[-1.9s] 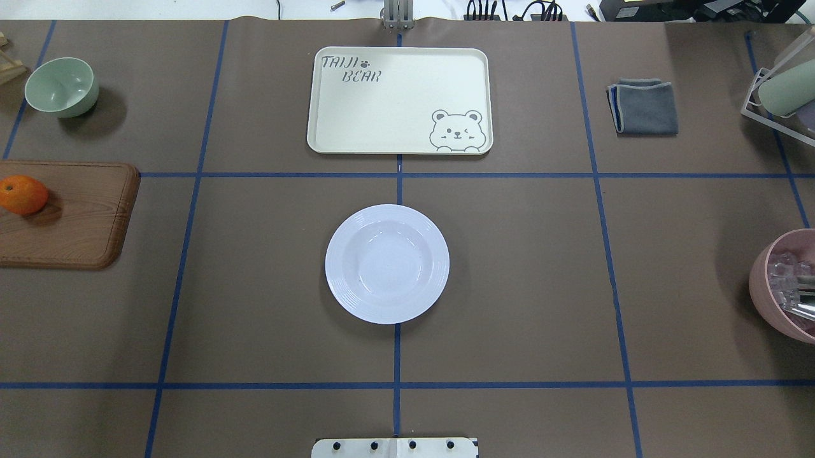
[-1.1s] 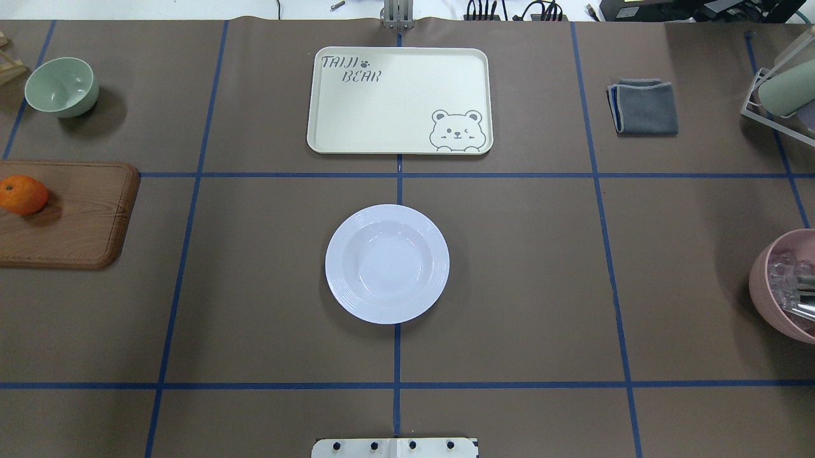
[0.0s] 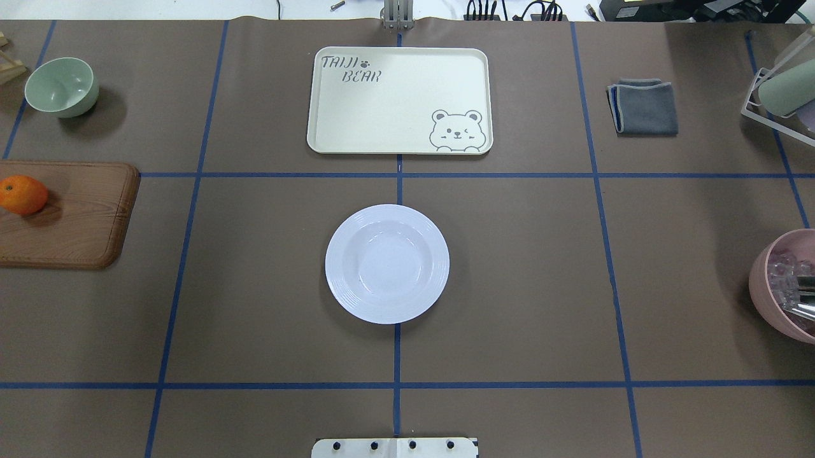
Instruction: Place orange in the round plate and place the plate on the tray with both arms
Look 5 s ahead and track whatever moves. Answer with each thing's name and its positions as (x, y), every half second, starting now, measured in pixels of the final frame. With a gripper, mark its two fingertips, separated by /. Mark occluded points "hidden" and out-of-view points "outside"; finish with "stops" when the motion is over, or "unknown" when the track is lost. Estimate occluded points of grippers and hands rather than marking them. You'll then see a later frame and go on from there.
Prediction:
orange: (22, 195) (22, 195) (22, 195) (22, 195) (24, 193) (40, 182) (85, 163) (194, 165) (325, 207) hidden (388, 260)
robot's left gripper: outside outside outside/(1, 170) outside/(38, 196) (12, 196)/(48, 210) (31, 192)/(59, 203) (71, 162)/(100, 169) (175, 170)/(210, 170) (310, 218)/(349, 215) (369, 250)/(407, 247) (374, 267)/(412, 266)
robot's right gripper: outside (767, 132)/outside (682, 158)/(731, 160) (677, 164)/(725, 167) (680, 167)/(728, 170) (680, 167)/(728, 170) (678, 167)/(726, 169) (671, 164)/(717, 167) (665, 165)/(710, 168) stops

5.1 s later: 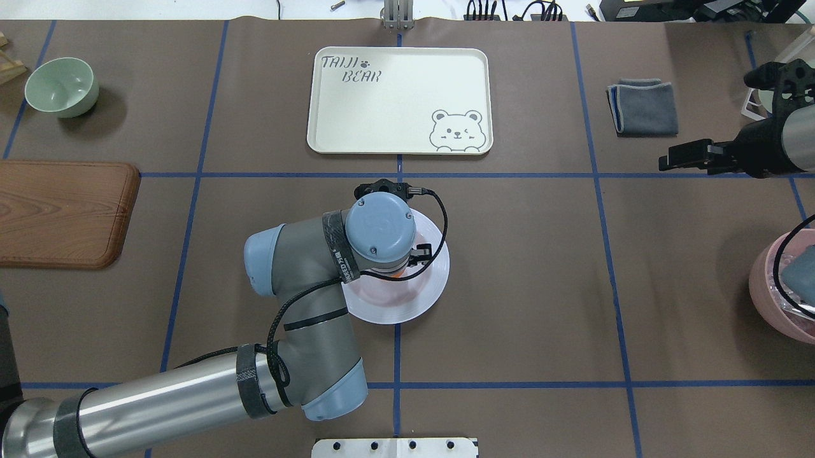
robot's left gripper: (374, 266)/(413, 265) (346, 220)/(396, 223) (193, 129)/(238, 150) (18, 86)/(63, 109) outside outside outside outside stops
robot's right gripper: (661, 164)/(706, 168) (635, 159)/(680, 165) (594, 160)/(635, 177) (550, 163)/(587, 187) (510, 175)/(546, 202) (469, 232)/(502, 260) (436, 279)/(465, 310) (417, 293)/(443, 320) (417, 291)/(433, 308) (419, 277)/(432, 291) (419, 279)/(428, 287)

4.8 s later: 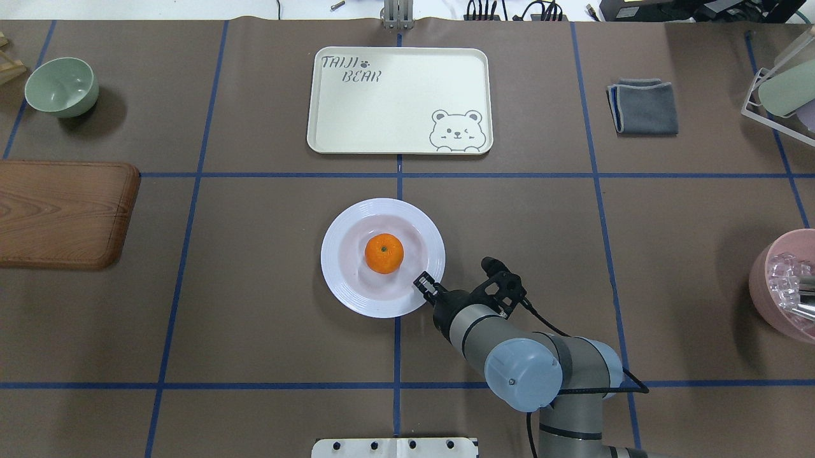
orange: (383, 253) (379, 245) (374, 238) (372, 197) (374, 147) (389, 96) (390, 69) (390, 65) (393, 68) stops
white round plate: (382, 257) (379, 250) (376, 243) (379, 206) (386, 160) (397, 107) (393, 79) (392, 75) (394, 80) stops
robot's right gripper: (419, 279)/(428, 288) (415, 272)/(423, 280) (409, 255)/(412, 258) (410, 220)/(412, 222) (422, 173)/(423, 175) (426, 122)/(427, 125) (413, 94)/(413, 96) (409, 88)/(409, 91) (406, 82)/(413, 105) (409, 101)/(432, 139) (470, 106)/(511, 132)

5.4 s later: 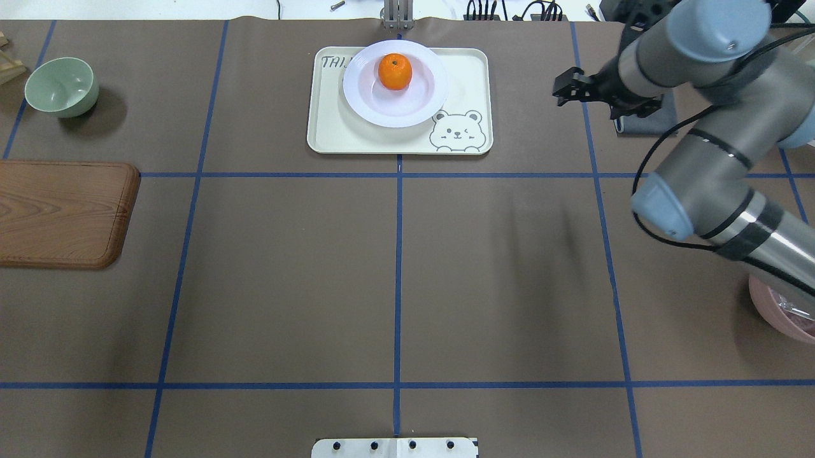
robot's right gripper: (566, 103)/(614, 114) (758, 124)/(812, 114) outside outside outside outside outside stops

